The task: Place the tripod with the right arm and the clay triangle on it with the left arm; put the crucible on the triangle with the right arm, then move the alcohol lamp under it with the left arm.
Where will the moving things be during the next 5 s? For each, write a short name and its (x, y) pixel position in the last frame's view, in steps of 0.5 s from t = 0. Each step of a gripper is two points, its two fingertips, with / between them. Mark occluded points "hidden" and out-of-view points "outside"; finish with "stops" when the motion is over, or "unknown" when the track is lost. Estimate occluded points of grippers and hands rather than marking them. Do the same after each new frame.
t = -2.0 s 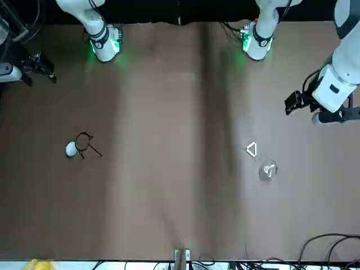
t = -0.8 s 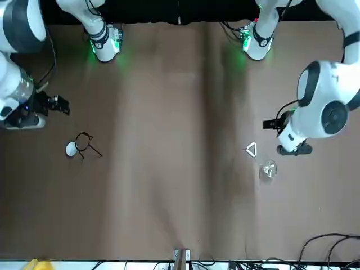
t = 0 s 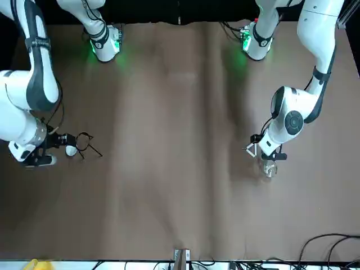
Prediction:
black metal tripod: (87, 145) (87, 145) (87, 145) (87, 145) (87, 145) (86, 146) (90, 149) (106, 150) (136, 147) (166, 144) (182, 144)
white clay triangle: (252, 150) (252, 150) (252, 150) (252, 150) (252, 150) (252, 150) (253, 150) (254, 150) (257, 149) (259, 148) (254, 146)
left gripper: (75, 145)/(75, 140) (76, 147)/(76, 143) (76, 148)/(76, 144) (79, 148)/(79, 143) (80, 148)/(80, 144) (79, 148)/(79, 144) (82, 149)/(82, 146) (99, 149)/(99, 146) (133, 144)/(133, 141) (167, 140)/(167, 137) (185, 139)/(186, 135)

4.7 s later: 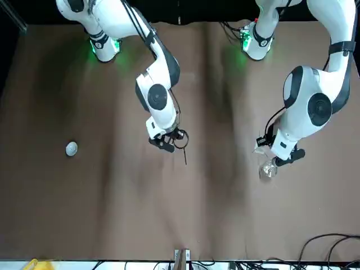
black metal tripod: (180, 143) (184, 144) (189, 145) (192, 146) stops
white clay triangle: (260, 147) (249, 145) (238, 142) (227, 140) (224, 140) (212, 146) (205, 145) (198, 142) (193, 140) stops
left gripper: (182, 138)/(183, 135) (187, 139)/(188, 136) (192, 141)/(194, 136) (191, 147)/(193, 139) (155, 151)/(157, 144) (109, 141)/(111, 133) (94, 133)/(95, 126) (80, 125)/(81, 120) (69, 119)/(70, 114) (67, 117)/(68, 112) (68, 116)/(68, 111)
right gripper: (257, 142)/(258, 146) (247, 141)/(248, 144) (237, 139)/(238, 143) (225, 137)/(227, 141) (222, 138)/(224, 142) (211, 143)/(213, 146) (204, 141)/(206, 144) (198, 138)/(199, 142) (193, 136)/(194, 140) stops

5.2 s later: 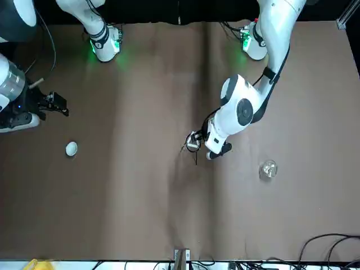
left gripper: (68, 116)/(69, 111) (69, 116)/(69, 111) (69, 117)/(70, 112) (72, 118)/(73, 113) (75, 119)/(75, 114) (70, 116)/(71, 111) (69, 124)/(70, 119) (69, 133)/(70, 129) (69, 143)/(70, 139) (70, 145)/(70, 141) (70, 148)/(70, 144)
right gripper: (191, 135)/(193, 141) (209, 146)/(211, 151) (242, 141)/(243, 147) (274, 140)/(274, 146) (293, 146)/(306, 158) (296, 158)/(310, 174) (293, 160)/(304, 178) (288, 160)/(297, 180) (283, 159)/(290, 181) (275, 159)/(282, 182) (267, 160)/(273, 182)

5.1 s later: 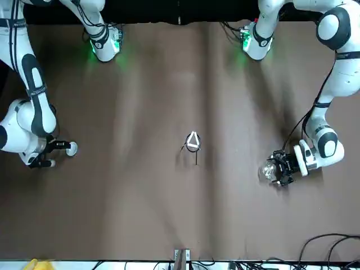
white clay triangle: (193, 141) (193, 141) (193, 141) (193, 141) (193, 141) (193, 141) (193, 141) (193, 141) (193, 141) (195, 143) (197, 146)
white crucible: (71, 148) (71, 148) (73, 148) (74, 148) (78, 146) (94, 138) (121, 132) (154, 129) (178, 136) (191, 142) (195, 141)
glass alcohol lamp: (268, 170) (268, 170) (266, 171) (256, 168) (238, 160) (217, 154) (205, 152) (202, 151) (199, 150) (200, 152) (202, 154)
left gripper: (70, 148)/(70, 144) (71, 148)/(71, 145) (69, 148)/(69, 146) (69, 148)/(69, 146) (73, 146)/(73, 143) (88, 138)/(88, 135) (116, 132)/(116, 128) (148, 126)/(149, 123) (174, 133)/(175, 130) (186, 139)/(188, 137) (192, 138)/(193, 135)
right gripper: (266, 160)/(272, 182) (261, 161)/(268, 182) (259, 162)/(264, 182) (250, 160)/(254, 179) (233, 151)/(234, 169) (214, 146)/(212, 162) (202, 143)/(201, 160) (199, 142)/(197, 160) (197, 141)/(195, 159) (199, 142)/(198, 162) (202, 144)/(200, 165)

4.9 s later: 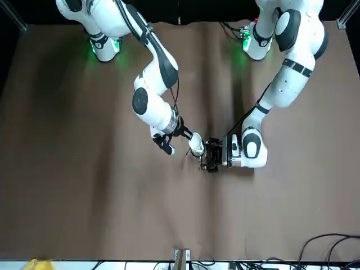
left gripper: (191, 138)/(193, 135) (192, 139)/(194, 136) (193, 140)/(195, 137) (194, 141)/(196, 138) (195, 143)/(197, 139) (196, 145)/(198, 141) (188, 152)/(190, 147) (161, 157)/(163, 151) (116, 155)/(117, 149) (80, 142)/(81, 136) (72, 128)/(73, 123)
right gripper: (201, 143)/(200, 165) (202, 144)/(201, 165) (203, 146)/(201, 165) (204, 147)/(203, 166) (207, 148)/(206, 168) (210, 150)/(210, 170) (212, 151)/(212, 170) (211, 152)/(211, 168) (207, 150)/(206, 163) (202, 146)/(201, 160) (211, 149)/(211, 169)

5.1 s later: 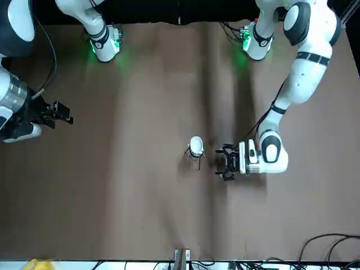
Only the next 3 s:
left gripper: (72, 124)/(73, 119) (71, 120)/(72, 115) (71, 119)/(73, 114) (70, 118)/(71, 113) (66, 115)/(67, 110) (59, 115)/(60, 109) (52, 113)/(53, 108)
right gripper: (215, 151)/(215, 173) (233, 155)/(235, 179) (247, 154)/(255, 178) (261, 141)/(275, 157) (276, 129)/(280, 126) (283, 121)/(285, 116) (286, 119)/(287, 114)

